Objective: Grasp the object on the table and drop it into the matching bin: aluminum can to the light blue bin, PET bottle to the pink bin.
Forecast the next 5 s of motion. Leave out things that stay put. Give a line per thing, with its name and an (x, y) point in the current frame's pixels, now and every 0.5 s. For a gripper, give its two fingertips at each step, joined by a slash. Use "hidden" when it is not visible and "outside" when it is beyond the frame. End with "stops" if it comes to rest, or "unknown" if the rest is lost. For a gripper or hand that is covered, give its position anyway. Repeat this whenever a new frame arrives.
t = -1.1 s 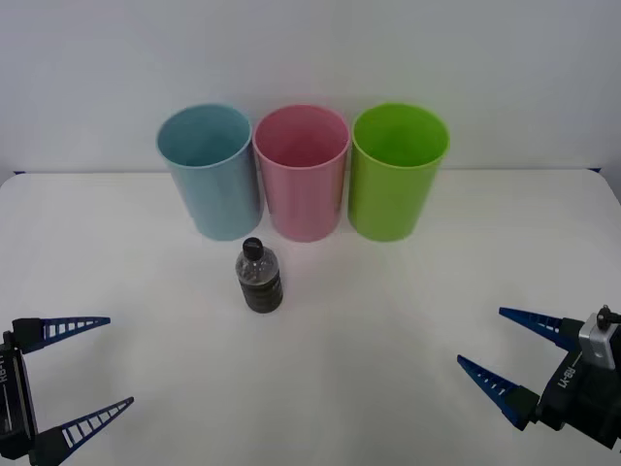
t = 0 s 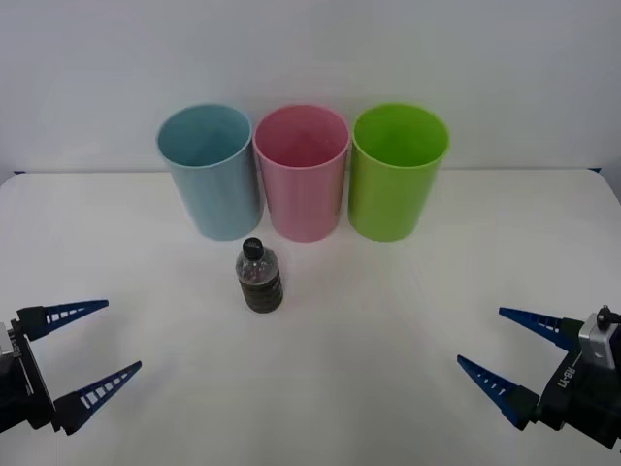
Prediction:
PET bottle with black cap: (259, 277) (259, 277) (259, 277) (259, 277) (259, 277) (259, 277) (259, 277) (260, 277) (262, 277) (257, 251) (226, 222)
robot's left gripper: (139, 360)/(108, 303) (178, 342)/(145, 294) (225, 318)/(191, 278) (257, 303)/(219, 264) (266, 296)/(228, 260) (281, 292)/(243, 257) (286, 289)/(247, 254) (277, 279)/(258, 262) (275, 275)/(266, 267) (274, 250)/(265, 242) (243, 229)/(234, 220)

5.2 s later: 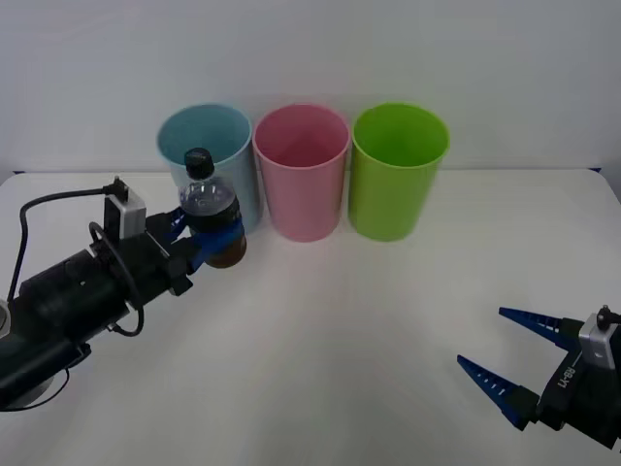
PET bottle with black cap: (213, 210) (223, 135) (238, 68) (279, 50) (284, 49) (289, 57) (294, 180) (294, 185) stops
robot's left gripper: (232, 211)/(223, 203) (233, 134)/(221, 126) (257, 71)/(245, 64) (298, 54)/(286, 49) (304, 53)/(292, 47) (314, 60)/(280, 43) (328, 69)/(274, 41) (313, 86)/(261, 54) (266, 103)/(218, 65) (201, 165)/(163, 112) (179, 266)/(147, 197)

